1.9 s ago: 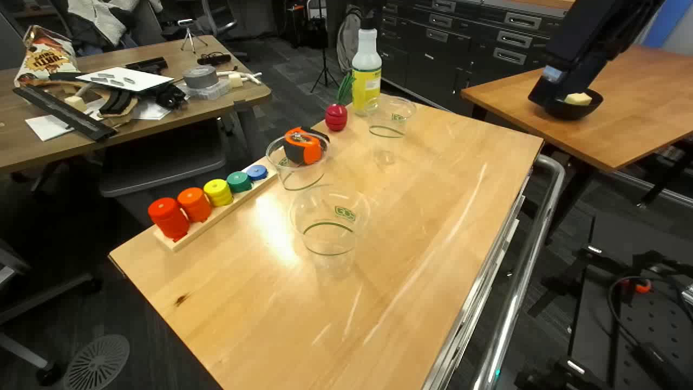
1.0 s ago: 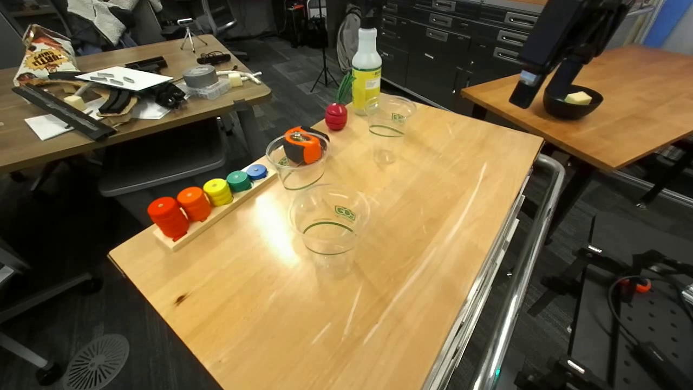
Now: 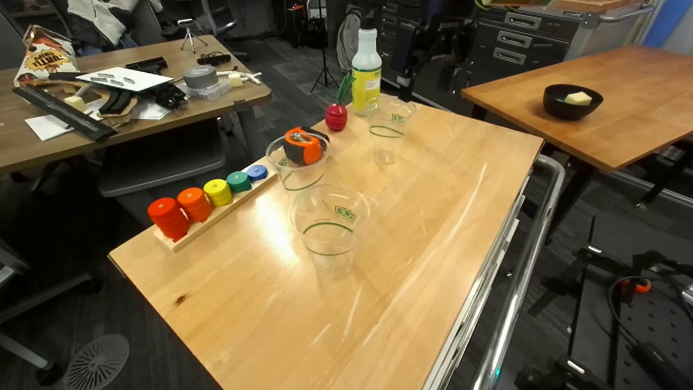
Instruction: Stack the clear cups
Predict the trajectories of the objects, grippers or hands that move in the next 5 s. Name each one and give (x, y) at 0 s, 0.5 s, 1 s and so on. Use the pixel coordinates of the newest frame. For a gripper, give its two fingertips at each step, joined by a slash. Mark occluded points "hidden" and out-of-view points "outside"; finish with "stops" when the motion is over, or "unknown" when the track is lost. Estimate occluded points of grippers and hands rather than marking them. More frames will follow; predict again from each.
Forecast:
clear plastic cup with green stripe: (388, 129) (388, 129) (387, 128) (391, 124) (388, 116) (347, 99) (311, 92) (296, 114) (300, 143) (309, 166) (311, 168)
gripper: (440, 92)/(405, 103) (422, 97)/(389, 111) (409, 115)/(393, 122) (403, 116)/(401, 117) (415, 101)/(413, 102) (379, 68)/(376, 68) (332, 82)/(329, 82) (318, 105)/(315, 106) (315, 123)/(312, 124) (327, 128)/(313, 136) (335, 115)/(301, 133)

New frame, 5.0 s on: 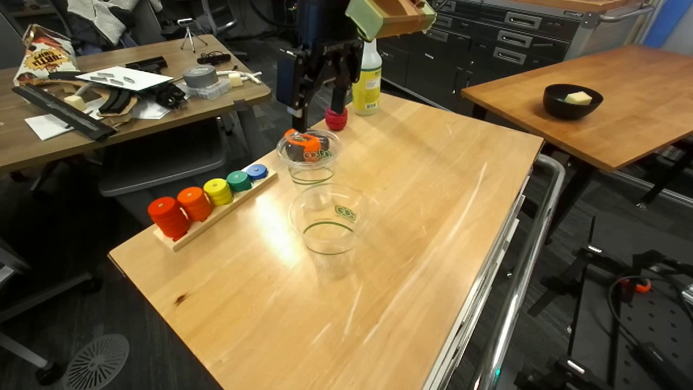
clear plastic cup with green stripe: (311, 168) (311, 168) (312, 167) (320, 161) (308, 110) (310, 88) (318, 93) (333, 130) (334, 153) (333, 165) (332, 176)
clear plastic cup with green stripe: (311, 172) (311, 172) (312, 171) (321, 166) (310, 116) (312, 96) (320, 102) (333, 139) (334, 161) (333, 173) (332, 184)
gripper: (335, 115)/(301, 133) (344, 138)/(316, 158) (335, 152)/(326, 159) (337, 149)/(335, 150) (333, 100)/(331, 101) (313, 48)/(310, 49) (346, 75)/(343, 76) (356, 115)/(353, 117) (353, 132)/(351, 134) (345, 141)/(344, 143) (345, 155)/(343, 157)

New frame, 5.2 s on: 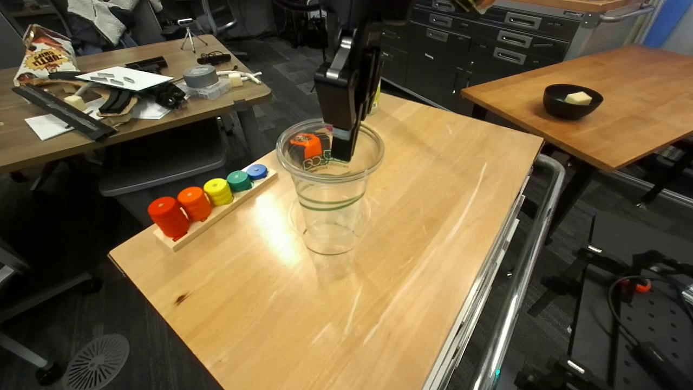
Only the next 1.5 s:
clear plastic cup with green stripe: (330, 180) (329, 193) (341, 217) (339, 217)
clear plastic cup with green stripe: (330, 187) (329, 201) (341, 222) (339, 222)
gripper: (343, 159)/(341, 161) (341, 169)/(339, 172) (342, 162)/(333, 177) (359, 122)/(339, 155)

